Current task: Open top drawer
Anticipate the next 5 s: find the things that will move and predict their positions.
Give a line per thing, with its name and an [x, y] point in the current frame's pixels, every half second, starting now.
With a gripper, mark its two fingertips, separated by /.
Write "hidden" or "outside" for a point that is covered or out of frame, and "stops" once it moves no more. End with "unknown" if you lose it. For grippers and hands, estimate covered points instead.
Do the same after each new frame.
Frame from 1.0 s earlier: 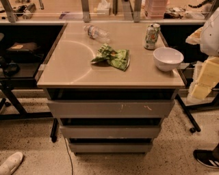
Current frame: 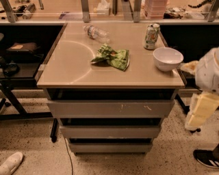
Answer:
gray top drawer: [111, 103] [111, 103] [111, 103] [111, 103] [111, 103] [111, 103] [111, 103] [111, 103] [111, 104] [111, 106] [111, 109]
white gripper with yellow fingers: [181, 68]/[190, 128] [175, 82]/[185, 140] [169, 88]/[183, 143] [161, 91]/[175, 143] [154, 93]/[166, 141] [147, 95]/[157, 138] [144, 95]/[151, 134] [144, 95]/[148, 132] [143, 96]/[145, 127] [143, 102]/[144, 124] [142, 109]/[143, 120]

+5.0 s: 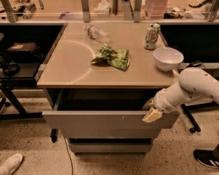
gray top drawer: [111, 109] [111, 109] [111, 109] [111, 112] [111, 116] [111, 118] [111, 118] [111, 120] [111, 126] stops
white gripper with yellow fingers: [142, 109]/[143, 120] [142, 108]/[143, 119] [143, 108]/[144, 124] [147, 113]/[148, 130] [150, 122]/[151, 135] [150, 126]/[152, 138] [151, 126]/[153, 143] [152, 130]/[155, 149] [155, 141]/[158, 154] [156, 143]/[159, 156] [156, 143]/[159, 156]

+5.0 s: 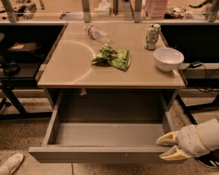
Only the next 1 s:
white gripper with yellow fingers: [156, 143]/[159, 156] [157, 139]/[162, 161] [157, 129]/[170, 174]

